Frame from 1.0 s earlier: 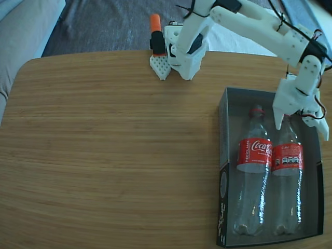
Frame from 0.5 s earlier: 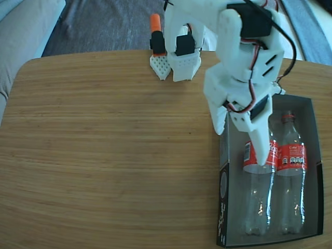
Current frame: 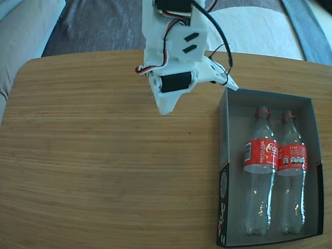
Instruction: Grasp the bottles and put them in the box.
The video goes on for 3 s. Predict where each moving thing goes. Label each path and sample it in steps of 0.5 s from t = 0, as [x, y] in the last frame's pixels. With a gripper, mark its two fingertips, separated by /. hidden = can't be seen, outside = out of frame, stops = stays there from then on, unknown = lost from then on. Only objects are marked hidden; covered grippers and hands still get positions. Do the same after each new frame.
gripper: [165, 111]/[165, 112] [165, 118]/[165, 118] [172, 119]/[172, 119] stops

